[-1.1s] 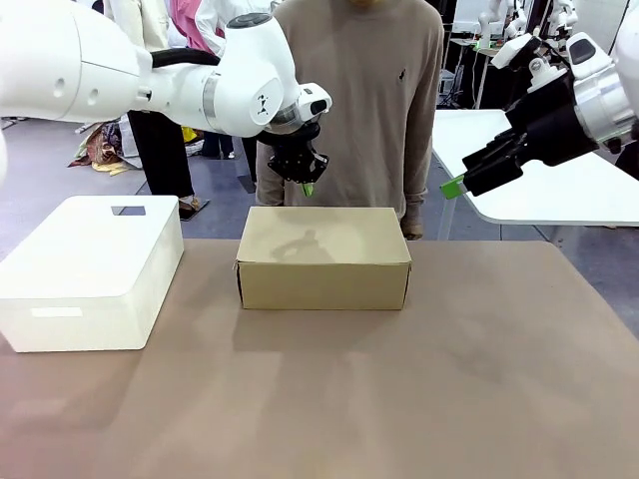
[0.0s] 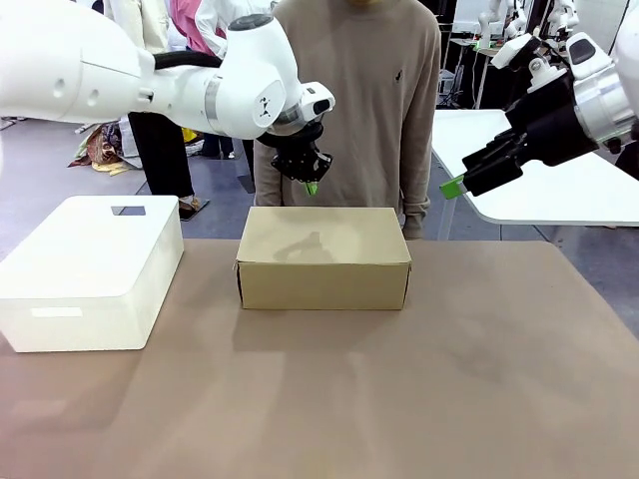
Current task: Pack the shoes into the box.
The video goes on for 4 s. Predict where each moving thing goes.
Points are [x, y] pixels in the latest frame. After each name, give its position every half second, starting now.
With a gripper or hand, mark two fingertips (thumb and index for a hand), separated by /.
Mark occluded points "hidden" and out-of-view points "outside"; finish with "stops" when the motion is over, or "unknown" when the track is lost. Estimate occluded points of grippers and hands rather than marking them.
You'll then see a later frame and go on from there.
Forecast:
brown cardboard shoe box: [323, 258] [323, 258] [323, 258] [325, 258] [335, 256] [423, 231] [462, 212] [489, 196] [516, 179]
hand on the left: outside outside outside [248, 213]/[239, 237] [265, 209]/[250, 236] [350, 197]/[351, 234] [378, 197]/[380, 228] [390, 199]/[391, 221] [403, 202]/[401, 214]
hand on the right: [405, 238]/[411, 249] [404, 229]/[410, 245] [403, 220]/[409, 241] [401, 212]/[410, 237] [398, 208]/[416, 229] [452, 175]/[463, 189] [449, 175]/[457, 185] [432, 182]/[439, 189] [415, 189]/[420, 193]
robot's left gripper: [314, 191]/[313, 191] [276, 188]/[275, 188] [251, 201]/[237, 194] [228, 233]/[199, 216] [218, 235]/[186, 214] stops

